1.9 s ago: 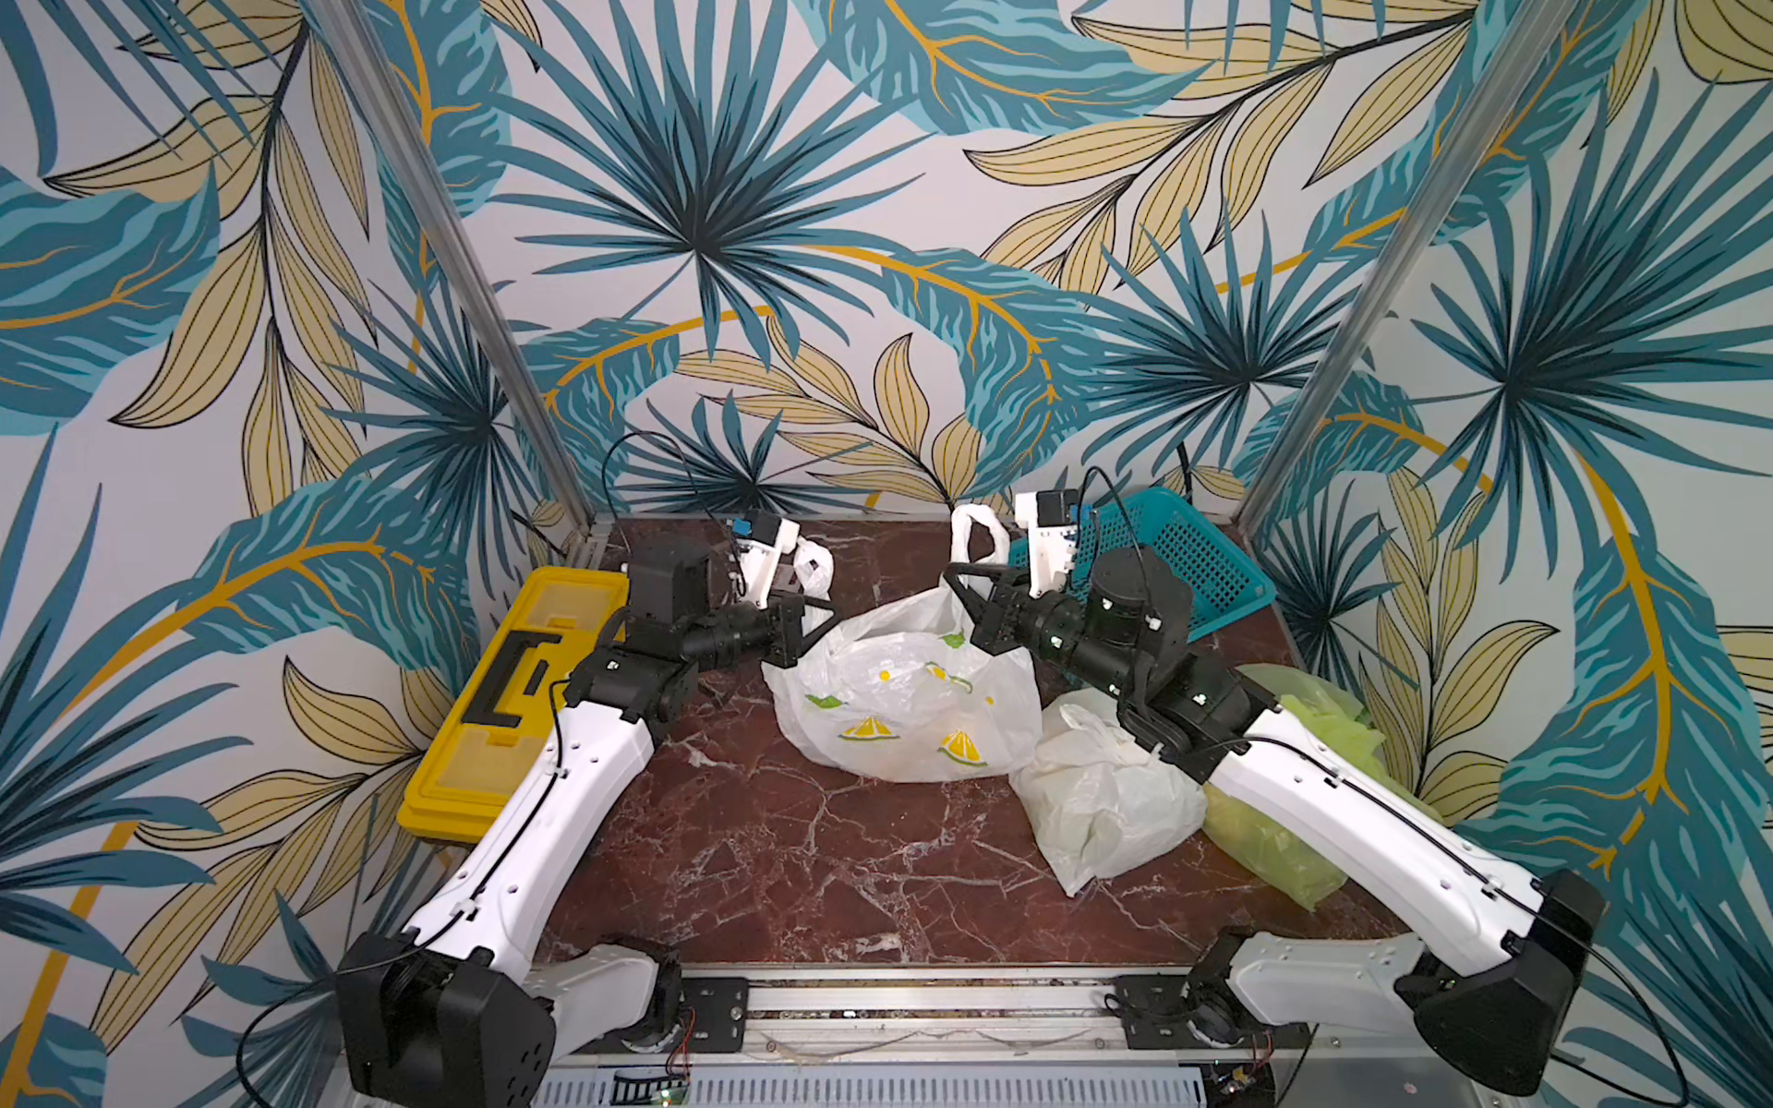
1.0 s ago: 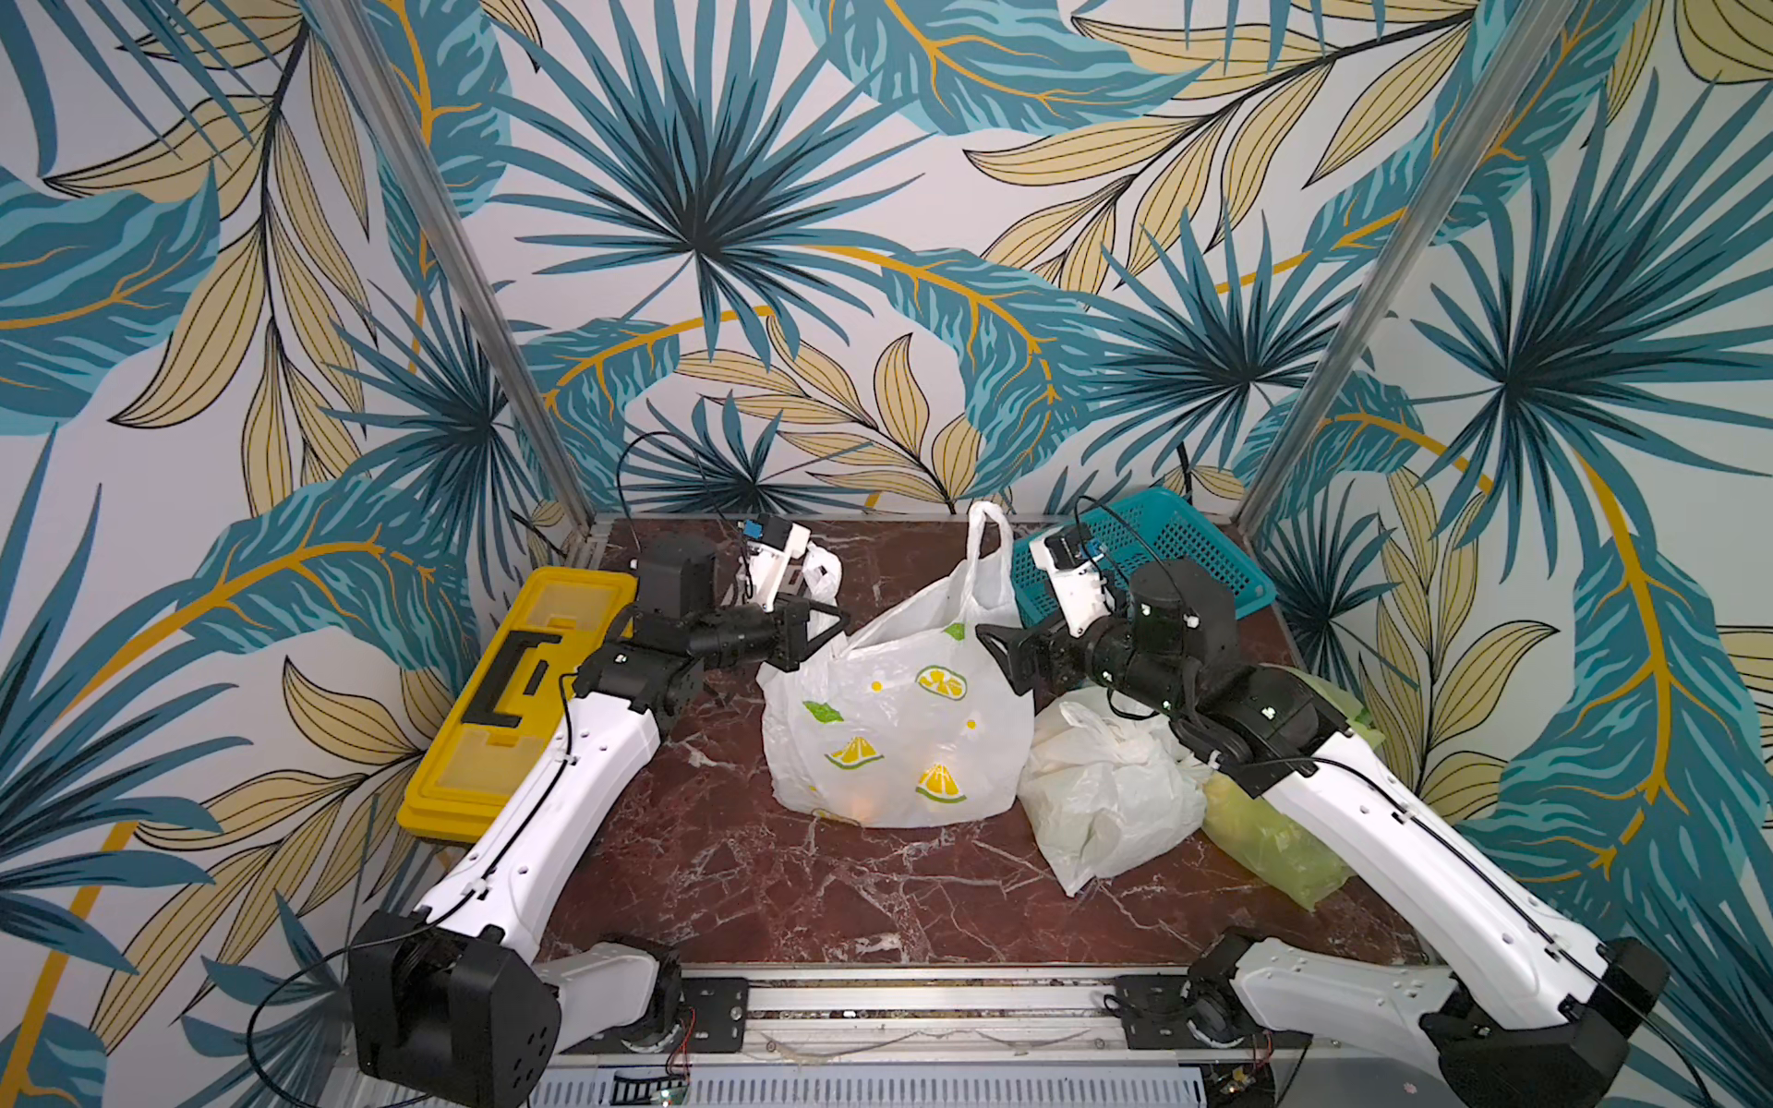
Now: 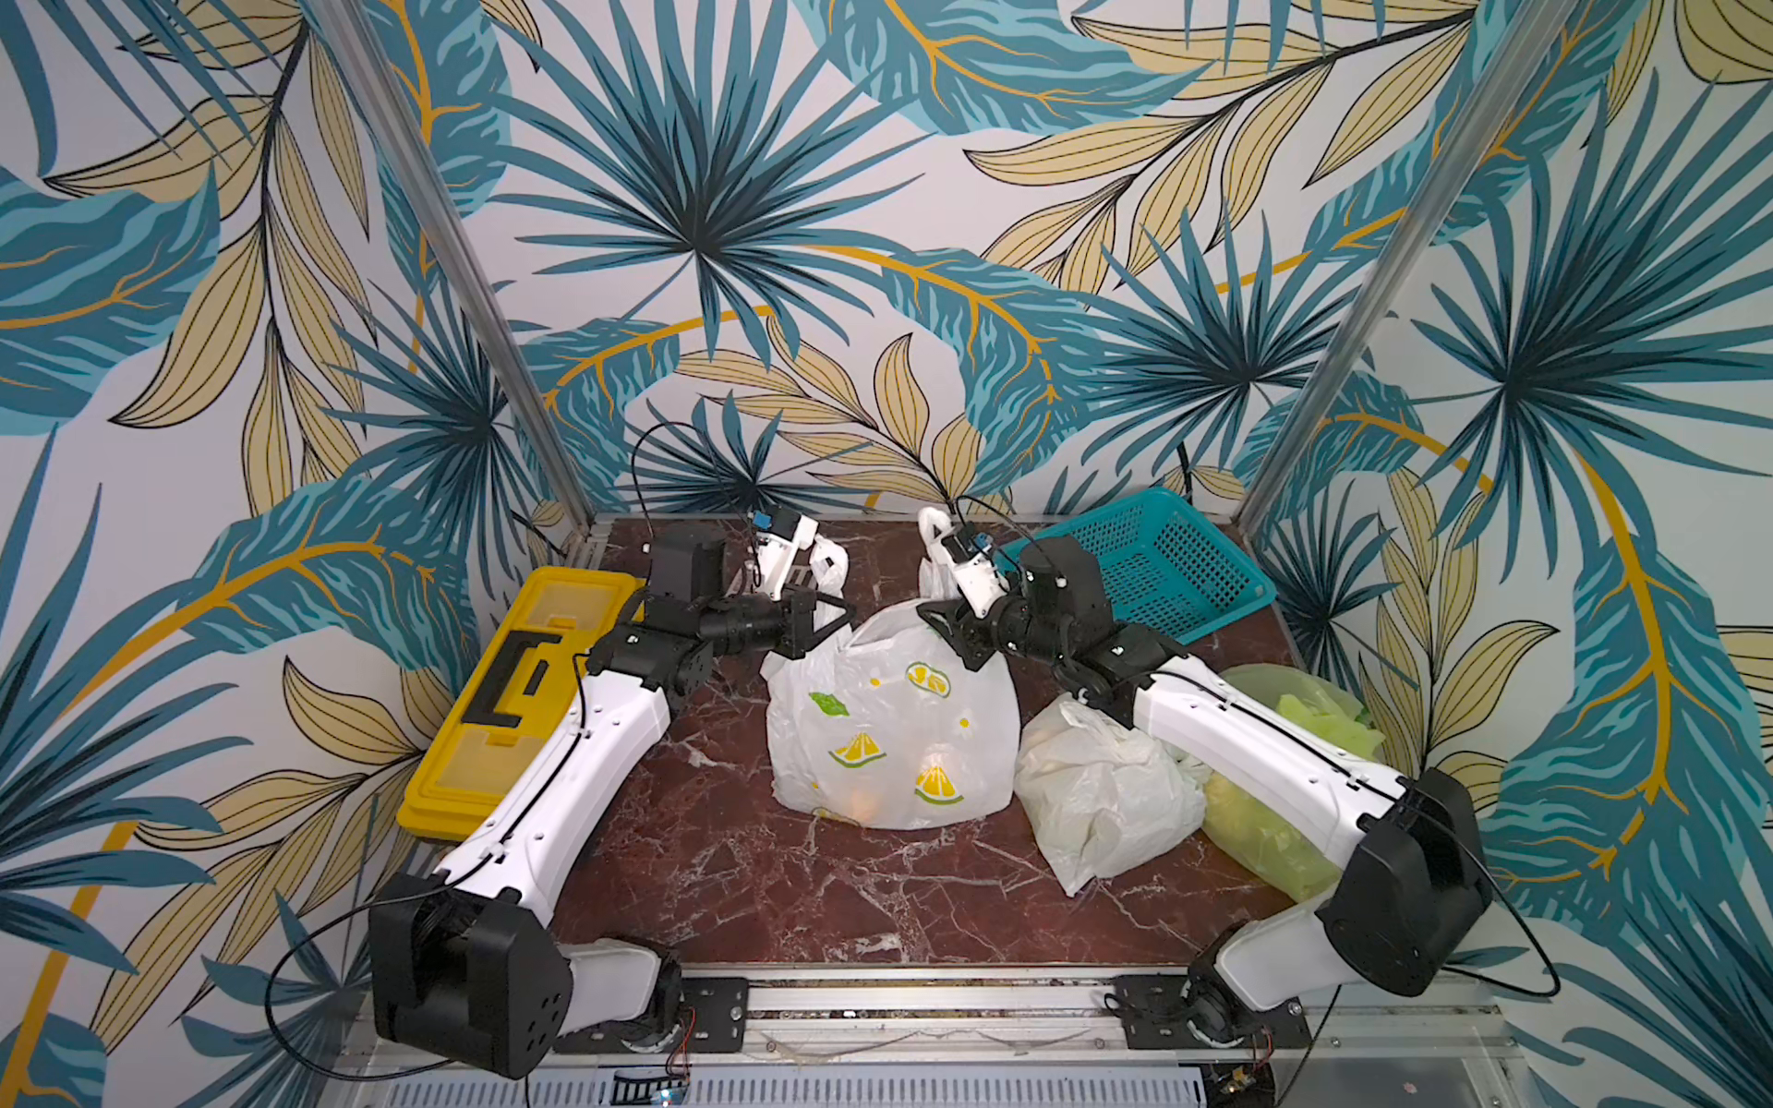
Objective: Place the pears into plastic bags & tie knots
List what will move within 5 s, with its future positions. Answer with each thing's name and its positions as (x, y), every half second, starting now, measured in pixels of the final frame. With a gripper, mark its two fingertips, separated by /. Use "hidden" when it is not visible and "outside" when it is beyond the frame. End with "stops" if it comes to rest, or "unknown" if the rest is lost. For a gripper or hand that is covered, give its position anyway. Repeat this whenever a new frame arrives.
white plastic bag with lemon print: (892, 715) (895, 729) (897, 751) stops
robot's left gripper: (855, 609)/(855, 609) (881, 619)/(882, 619) (899, 659)/(906, 666) (906, 661)/(912, 671) (911, 656)/(911, 656) (911, 656)/(911, 656) (907, 650)/(914, 661) (907, 651)/(910, 654) (910, 639)/(911, 641) stops
robot's right gripper: (919, 610)/(933, 596) (931, 650)/(932, 650) (927, 671)/(927, 670) (922, 678)/(922, 678) (928, 690)/(946, 661) (919, 644)/(927, 636) (903, 648)/(903, 648) (905, 654)/(907, 652) (911, 600)/(932, 594) (897, 573)/(899, 572) (921, 582)/(922, 582)

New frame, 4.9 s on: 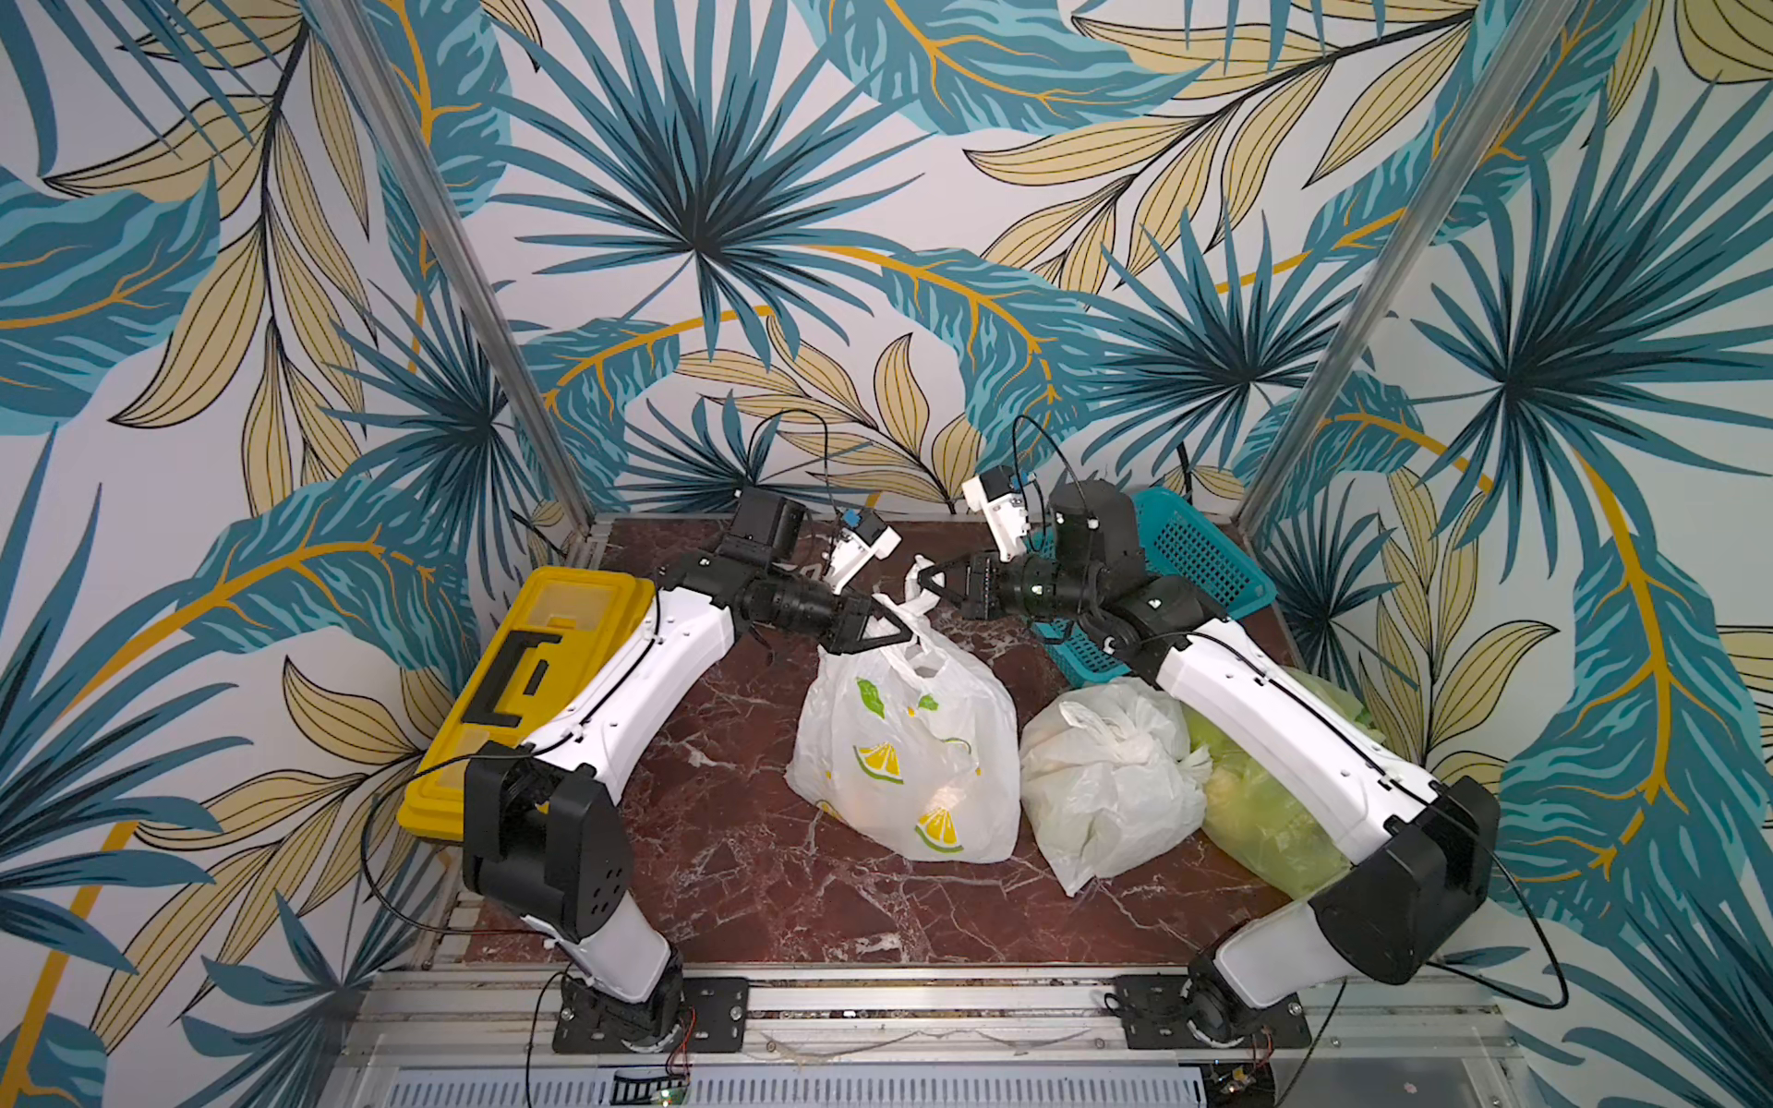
robot's left gripper: (906, 630)/(910, 633) (913, 637)/(913, 638) (902, 655)/(903, 656) (899, 660)/(903, 662) (893, 650)/(904, 657) (884, 664)/(901, 678) (894, 673)/(902, 680) stops
robot's right gripper: (920, 577)/(920, 577) (913, 639)/(913, 639) (870, 679)/(870, 678) (884, 699)/(885, 699) (899, 704)/(899, 703) (894, 704)/(894, 703) (892, 704)/(892, 703) (921, 714)/(939, 680) (909, 682)/(937, 653) (907, 683)/(922, 664) (905, 697)/(921, 670)

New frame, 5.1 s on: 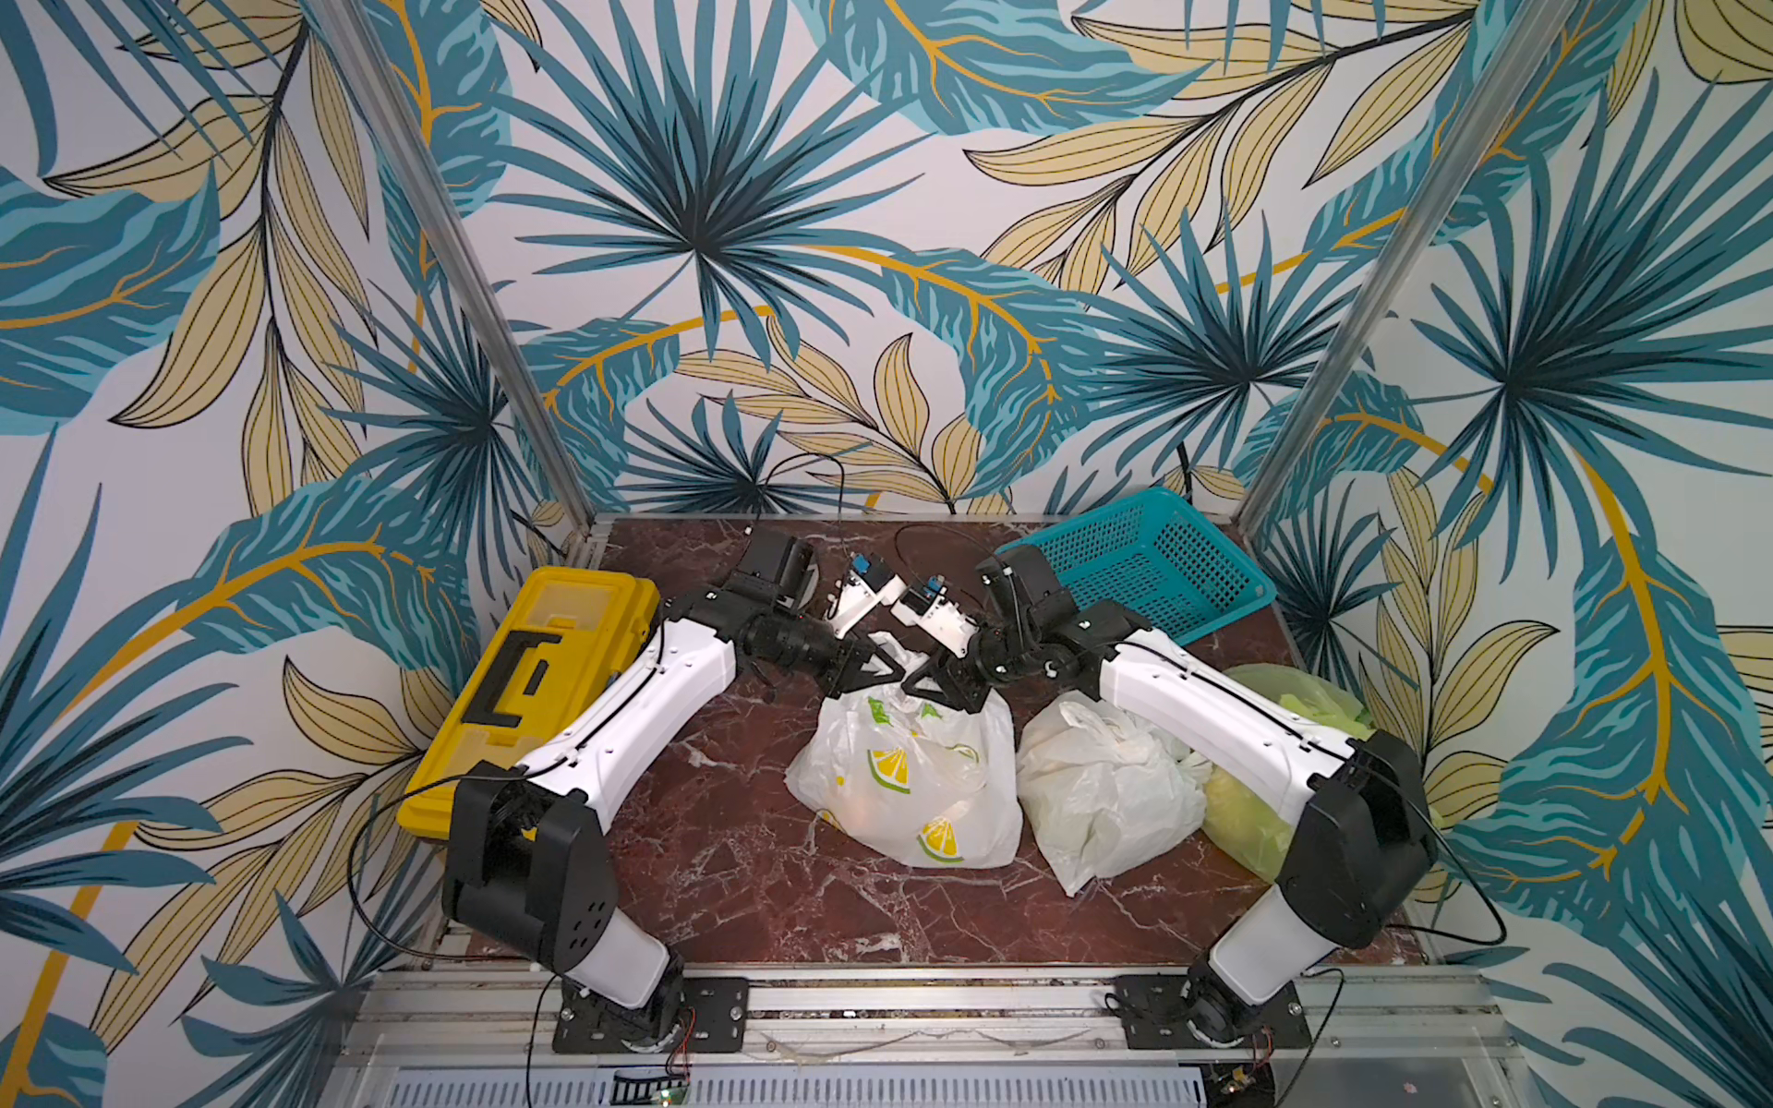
white plastic bag with lemon print: (903, 767) (903, 762) (900, 753) (901, 747) (891, 711) (886, 709) (893, 704) (909, 701) stops
robot's left gripper: (904, 676)/(904, 677) (871, 678)/(893, 700) (841, 641)/(876, 677) (886, 679)/(887, 680) (902, 685)/(903, 686) (815, 640)/(852, 672) (847, 624)/(871, 646) (902, 698)/(903, 699) (855, 609)/(880, 634) (904, 636)/(925, 659) (862, 589)/(881, 604)
robot's right gripper: (904, 689)/(915, 672) (911, 666)/(911, 665) (910, 671)/(911, 669) (921, 653)/(922, 651) (890, 605)/(893, 602) (896, 615)/(899, 610) (892, 612)/(896, 605) (904, 586)/(912, 578) (907, 604)/(914, 595) stops

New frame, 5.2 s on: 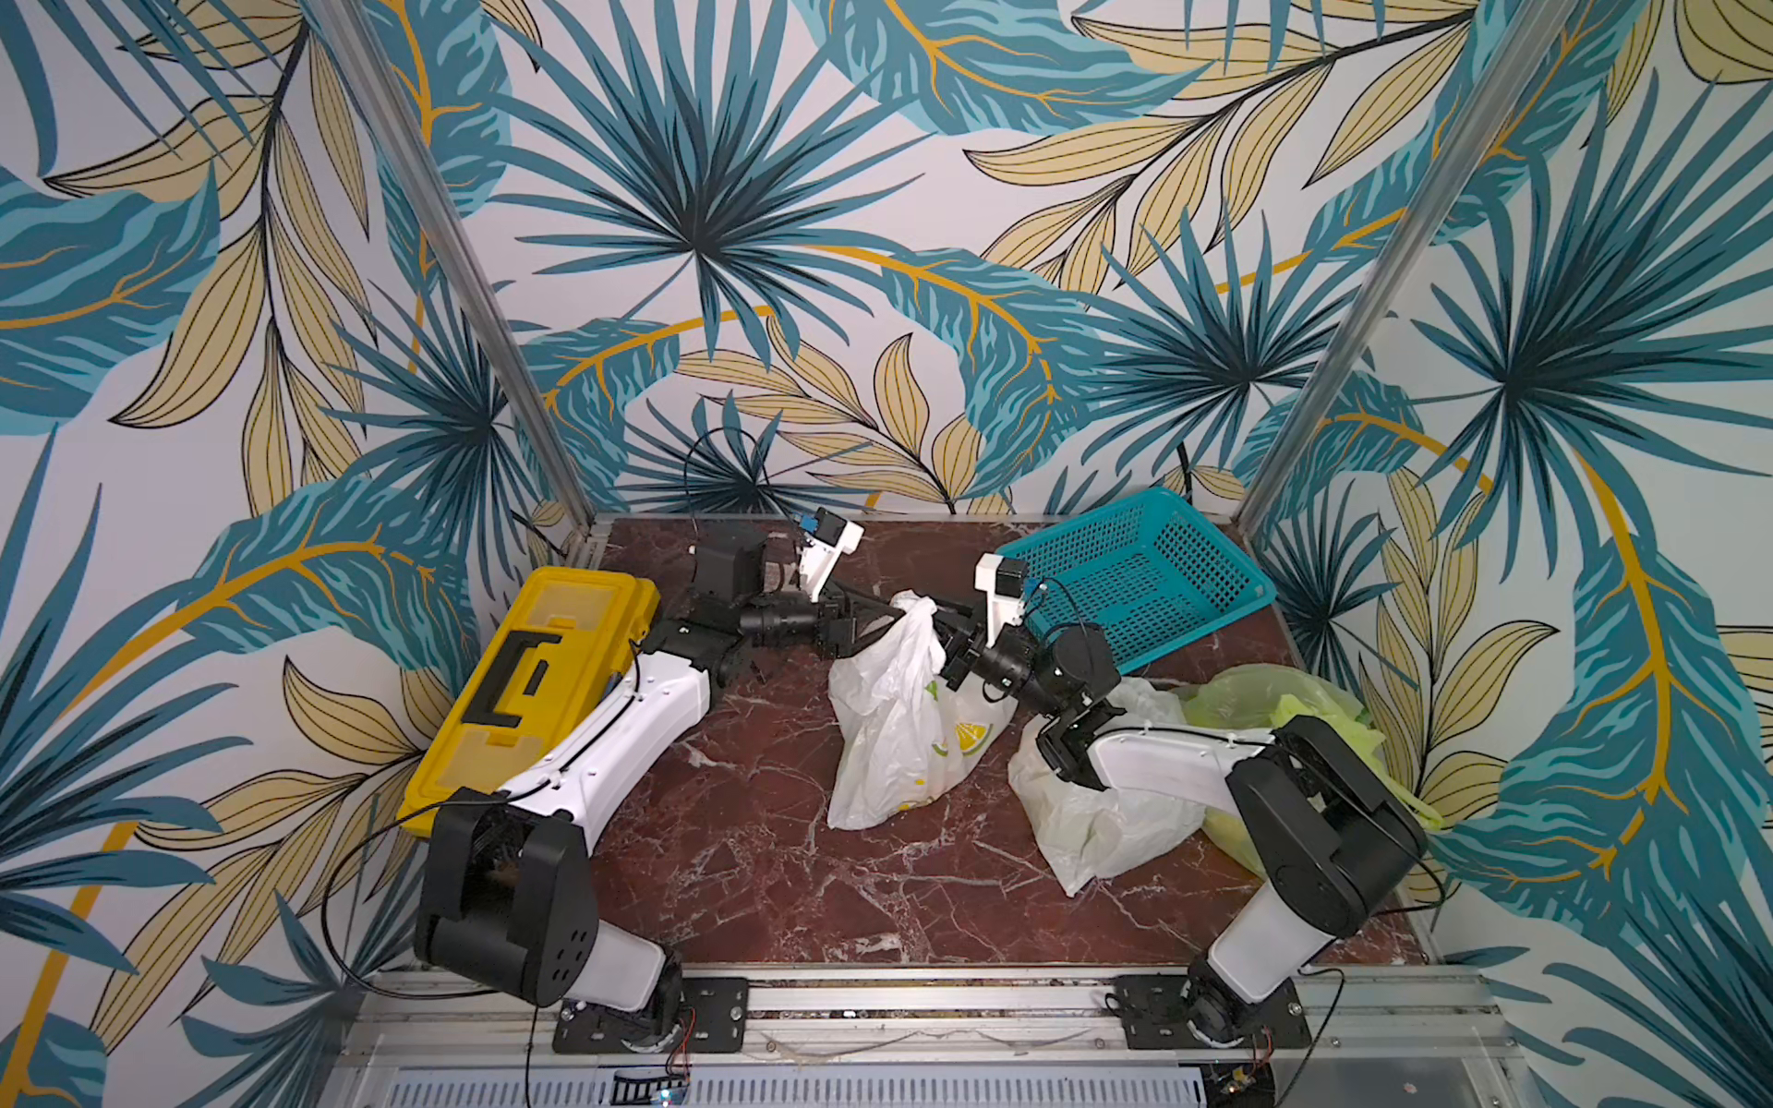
robot's left gripper: (889, 605)/(903, 616) (892, 612)/(895, 614) (869, 599)/(876, 605) (878, 610)/(883, 613) (875, 608)/(875, 608) (867, 600)/(867, 600) (875, 602)/(876, 602) (848, 606)/(849, 607) (838, 621)/(839, 621) (822, 635)/(835, 636) (839, 643)/(863, 642)
robot's right gripper: (900, 604)/(906, 596) (894, 603)/(898, 598) (894, 607)/(896, 603) (892, 611)/(894, 608) (894, 614)/(900, 606) (933, 633)/(950, 626) (897, 660)/(916, 654) (936, 652)/(936, 651) (972, 670)/(972, 669) stops

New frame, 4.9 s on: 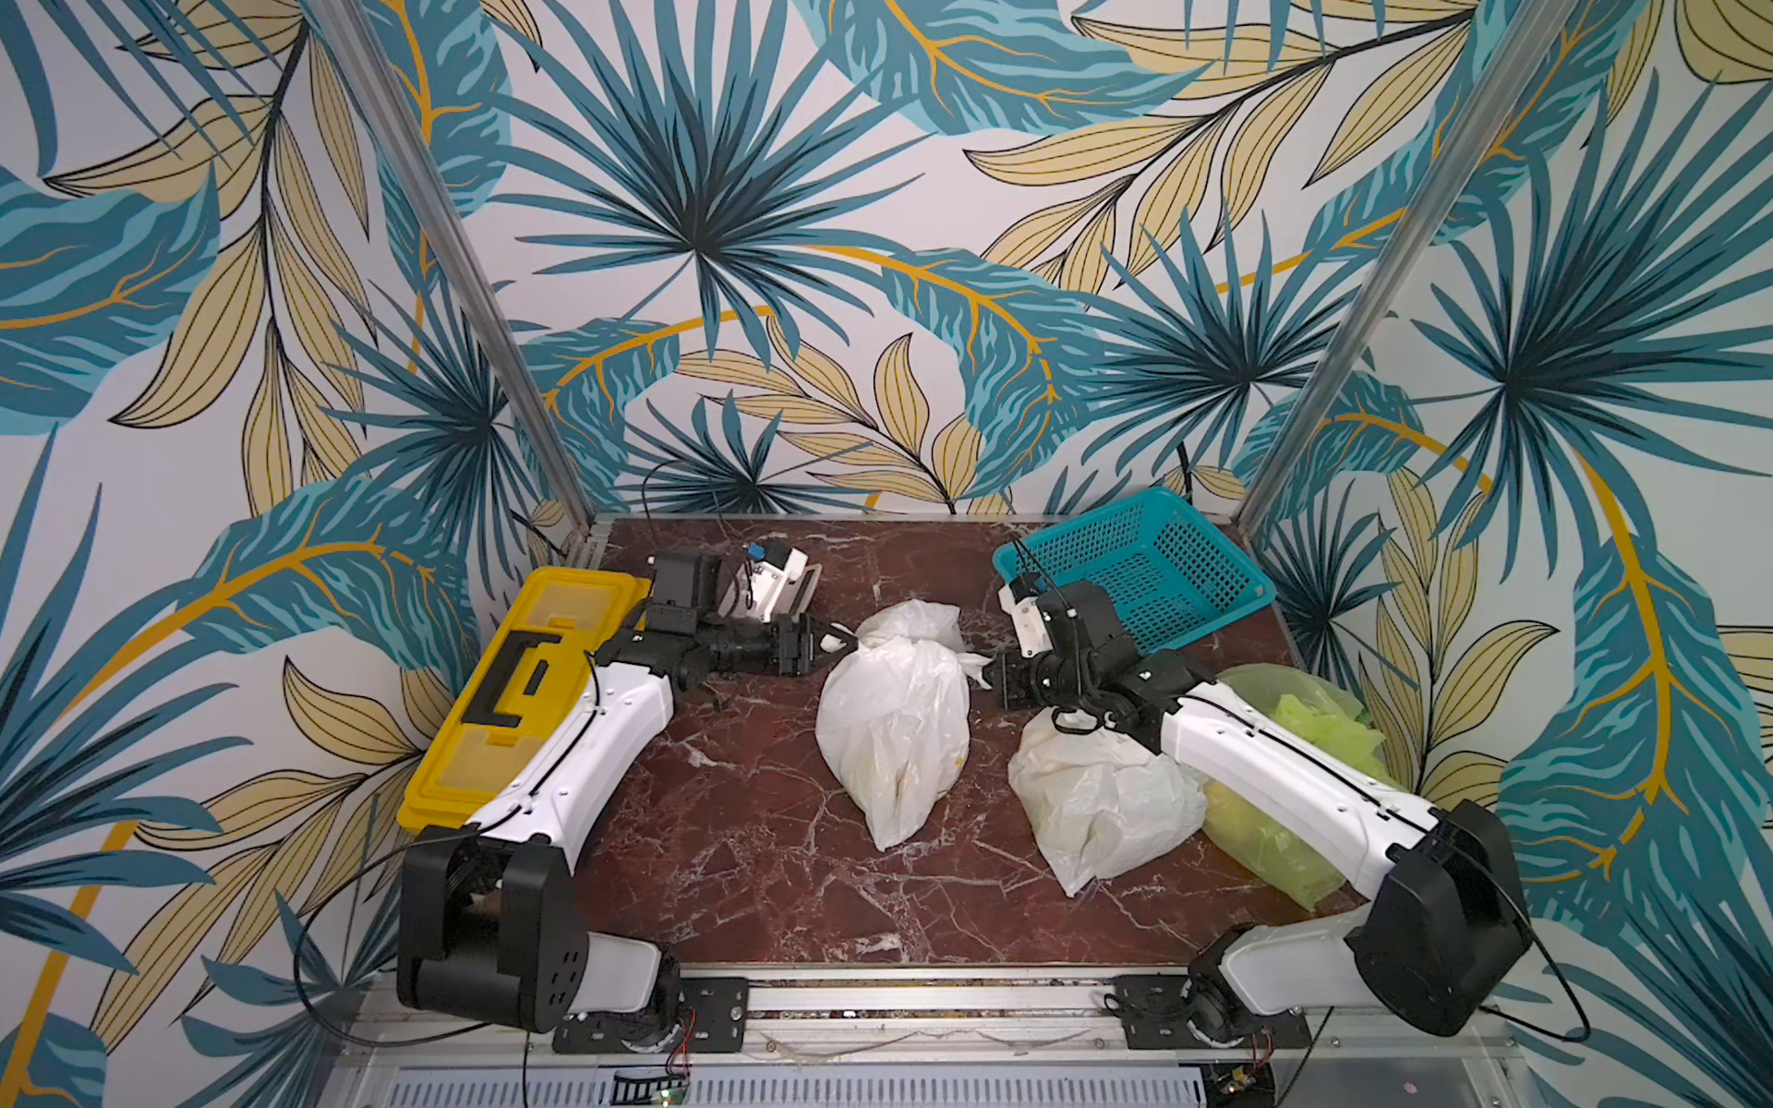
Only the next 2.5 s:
white plastic bag with lemon print: (895, 715) (898, 717) (903, 721) (912, 722) (929, 723) (934, 726)
robot's left gripper: (829, 642)/(854, 643) (836, 631)/(836, 631) (829, 649)/(830, 649) (827, 662)/(828, 662) (810, 674)/(833, 670) (742, 654)/(803, 665)
robot's right gripper: (984, 674)/(985, 674) (998, 675)/(999, 675) (1015, 679)/(1016, 679) (1025, 680)/(1026, 680) (1057, 675)/(1080, 678) (1136, 661)/(1203, 671)

